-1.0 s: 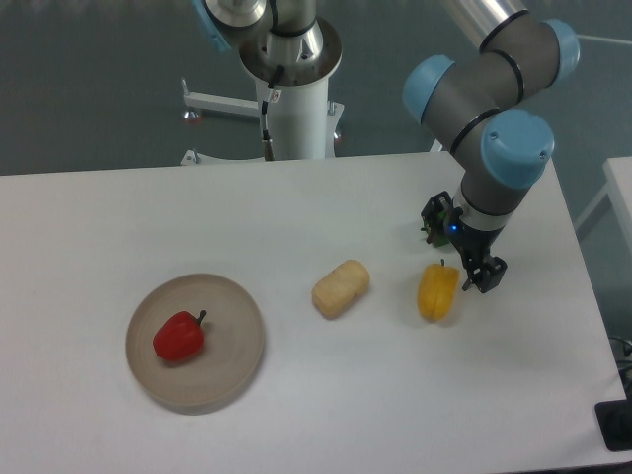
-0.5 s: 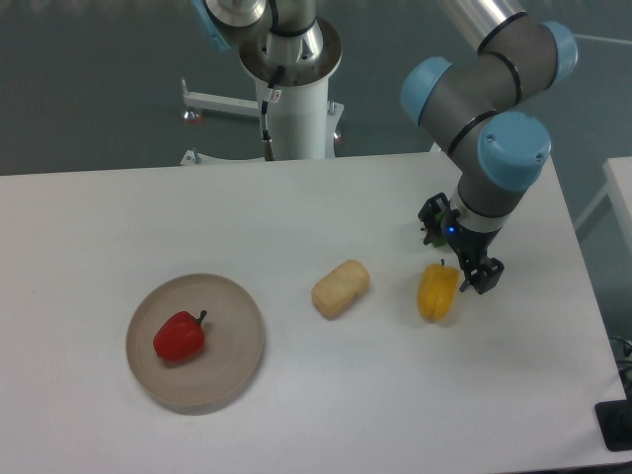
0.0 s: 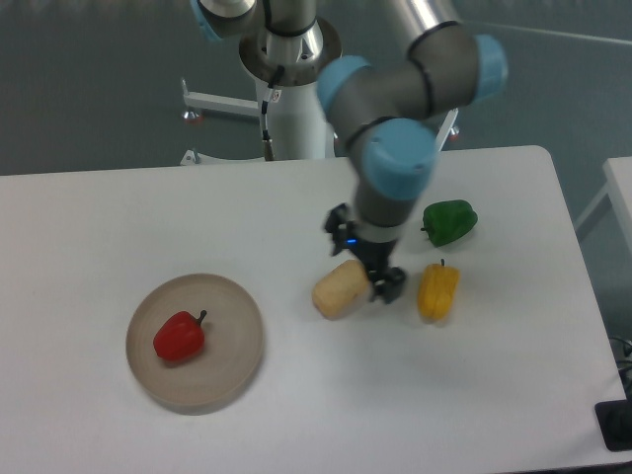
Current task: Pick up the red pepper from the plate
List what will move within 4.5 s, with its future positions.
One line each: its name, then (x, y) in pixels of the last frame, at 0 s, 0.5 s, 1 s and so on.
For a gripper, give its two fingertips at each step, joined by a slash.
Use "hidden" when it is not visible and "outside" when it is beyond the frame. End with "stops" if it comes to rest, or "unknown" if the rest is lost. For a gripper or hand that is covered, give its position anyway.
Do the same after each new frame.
red bell pepper: (180, 337) (180, 337) (180, 338) (180, 338) (179, 343) (206, 326) (316, 300) (406, 263) (430, 259) (431, 258)
gripper: (375, 295)/(339, 253) (250, 322)/(217, 280) (190, 339)/(160, 298) (195, 351)/(168, 311) (192, 351)/(186, 342) (199, 333)/(196, 329) (338, 305)/(332, 301) (420, 266)/(415, 263) (439, 264)/(434, 260) (439, 264)/(434, 259)

